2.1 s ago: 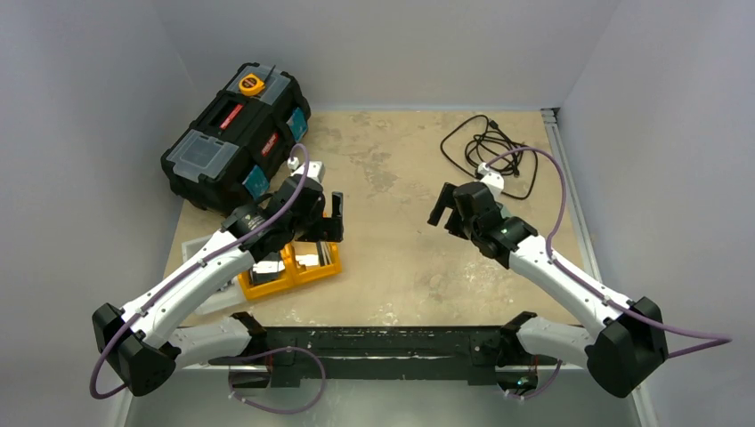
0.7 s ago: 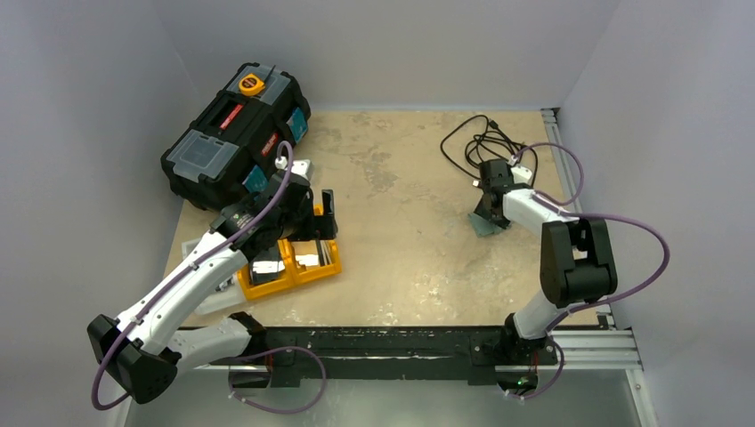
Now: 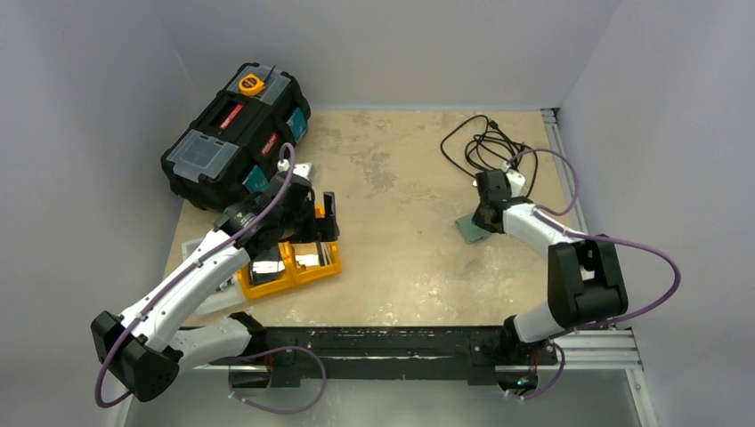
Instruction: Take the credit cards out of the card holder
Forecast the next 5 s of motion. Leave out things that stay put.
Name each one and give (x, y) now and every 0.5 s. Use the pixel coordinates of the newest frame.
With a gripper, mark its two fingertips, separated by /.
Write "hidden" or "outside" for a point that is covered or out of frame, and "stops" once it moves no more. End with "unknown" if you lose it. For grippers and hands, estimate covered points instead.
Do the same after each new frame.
green card holder: (474, 228) (419, 236) (405, 249) (406, 259) (407, 259) (414, 258) (413, 256) (412, 256) (393, 262) (382, 266) (382, 268)
robot's left gripper: (301, 233)/(338, 232) (314, 246)/(348, 244) (328, 248)/(357, 247) (335, 250)/(358, 248) (340, 253)/(363, 251) (368, 252)/(384, 251) (384, 253)/(399, 252) (399, 255)/(406, 254) (392, 258)/(393, 258) (386, 262)/(388, 262) (400, 265)/(417, 263)
robot's right gripper: (483, 222)/(484, 223) (418, 239)/(420, 239) (409, 237)/(411, 237) (408, 230)/(409, 230) (450, 248)/(452, 248) (449, 254)/(451, 254) (445, 245)/(447, 245) (445, 244)/(447, 244) (433, 249)/(435, 250) (415, 248)/(437, 250) (424, 237)/(442, 239)

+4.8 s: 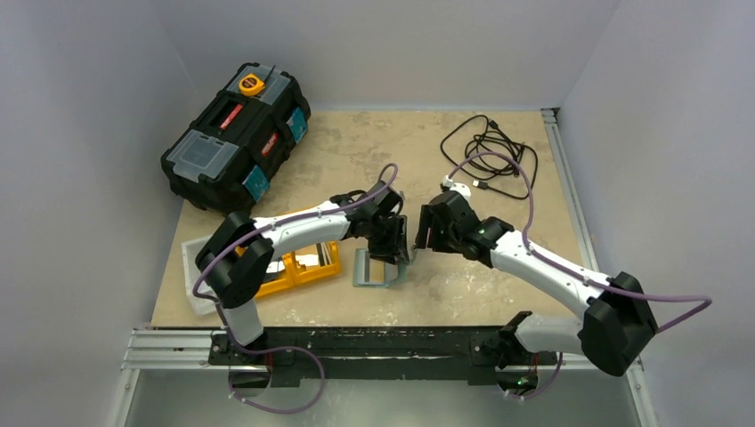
robot's left gripper: (396, 262)/(408, 261) (401, 269)/(421, 266) (402, 266)/(424, 261) (398, 258)/(420, 253) (375, 254)/(395, 251) (364, 257)/(368, 256) (365, 260)/(366, 260) (369, 265)/(370, 265) stops
robot's right gripper: (418, 239)/(441, 242) (429, 250)/(432, 250) (414, 266)/(415, 267) (406, 266)/(407, 266) (403, 265)/(404, 265) (393, 268)/(396, 269) (387, 270)/(391, 271) (384, 270)/(388, 271) (387, 268)/(390, 270) stops

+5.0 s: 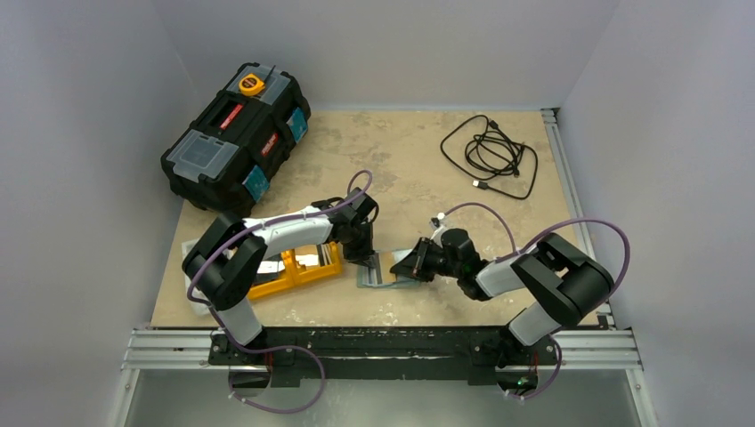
robot's left gripper: (372, 265)/(373, 265) (372, 265)/(373, 264) (372, 265)/(373, 265) (372, 265)/(373, 265) (372, 264)/(373, 264) (368, 266)/(369, 265) (390, 255)/(391, 255) (386, 260)/(387, 261) stops

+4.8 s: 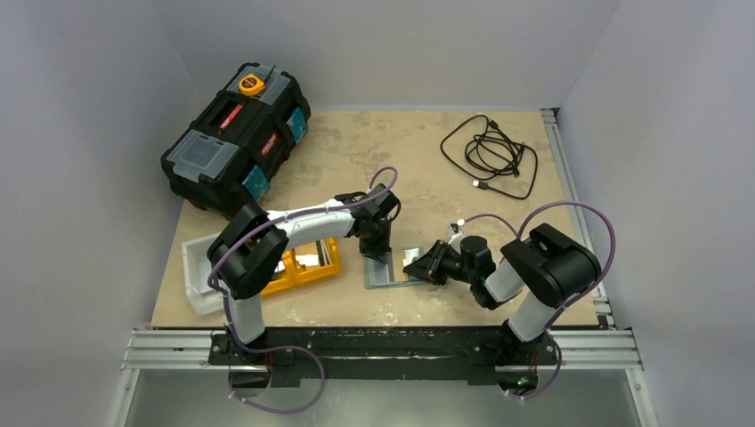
gold credit card: (401, 265) (404, 265) (404, 260) (404, 253) (401, 243) (389, 228) (376, 226) (341, 235) (308, 249) stops
robot's left gripper: (385, 260)/(386, 260) (384, 261)/(385, 261) (383, 260)/(384, 260) (379, 252)/(380, 252) (360, 236)/(379, 233) (365, 239)/(380, 232) (382, 227)/(383, 227) (343, 235)/(344, 234) (300, 248)/(301, 248) (298, 250)/(314, 247) (316, 241)/(335, 236)
robot's right gripper: (403, 268)/(405, 269) (409, 267)/(410, 268) (415, 262)/(416, 263) (410, 249)/(411, 250) (409, 239)/(410, 240) (394, 223)/(394, 223) (394, 222)/(395, 223) (396, 212)/(411, 223) (402, 225)/(425, 232) (403, 231)/(428, 235) (383, 248)/(401, 246)

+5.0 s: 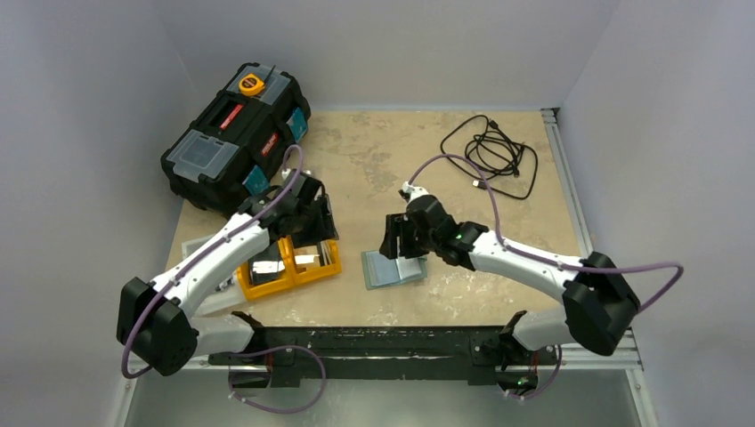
robot's left gripper: (317, 242)/(337, 237) (332, 245)/(350, 240) (352, 258)/(368, 255) (371, 267)/(381, 265) (376, 271)/(384, 269) (372, 270)/(381, 268) (376, 271)/(384, 270) (386, 272)/(387, 271) (385, 271)/(386, 270) (394, 263)/(396, 263) (403, 259)/(417, 257)
robot's right gripper: (382, 250)/(400, 247) (380, 262)/(397, 258) (387, 263)/(393, 262) (395, 267)/(398, 267) (392, 267)/(394, 267) (392, 267)/(393, 267) (391, 267)/(393, 267) (390, 266)/(393, 267) (393, 257)/(403, 258) (405, 251)/(416, 253) (415, 249)/(426, 251)

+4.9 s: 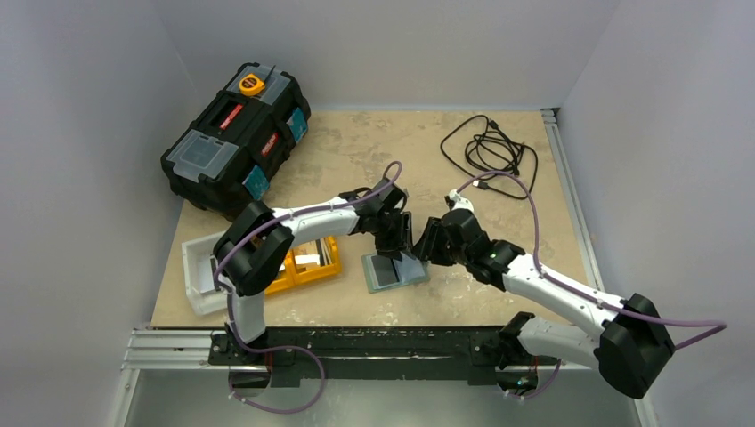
robot's left gripper: (403, 258)/(415, 257) (411, 258)/(429, 255) (408, 253)/(433, 247) (388, 240)/(409, 235) (371, 243)/(372, 242) (379, 254)/(380, 254) (378, 264)/(379, 264) (376, 265)/(377, 265) stops
robot's right gripper: (413, 250)/(425, 252) (424, 246)/(436, 248) (426, 240)/(437, 242) (404, 250)/(414, 250) (392, 267)/(400, 267) (393, 268)/(401, 268) (388, 270)/(396, 271) stops

